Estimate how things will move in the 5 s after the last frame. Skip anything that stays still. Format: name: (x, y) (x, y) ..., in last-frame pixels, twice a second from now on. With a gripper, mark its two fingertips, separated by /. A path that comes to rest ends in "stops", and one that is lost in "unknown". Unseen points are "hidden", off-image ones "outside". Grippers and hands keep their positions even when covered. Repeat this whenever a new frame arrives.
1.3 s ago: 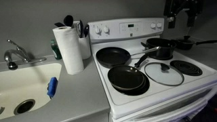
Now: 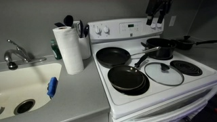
gripper: (159, 22)/(149, 24) (147, 23)/(141, 25) (131, 26)/(126, 28) (121, 26)/(115, 28) (115, 26)/(109, 28) (107, 27)/(101, 30) (102, 25)/(98, 27) (95, 25)/(90, 28) (93, 25)/(88, 28) (94, 26)/(89, 29) (94, 26)/(90, 29)

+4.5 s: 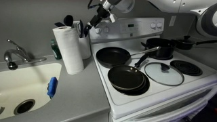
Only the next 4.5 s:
gripper: (94, 26)/(89, 29) (94, 26)/(90, 29) (95, 27)/(90, 29) (95, 27)/(91, 29) (95, 27)/(91, 29) (95, 27)/(91, 29) (94, 24)/(91, 27) (93, 22)/(90, 26) (99, 16)/(93, 17) (113, 14)/(105, 14)

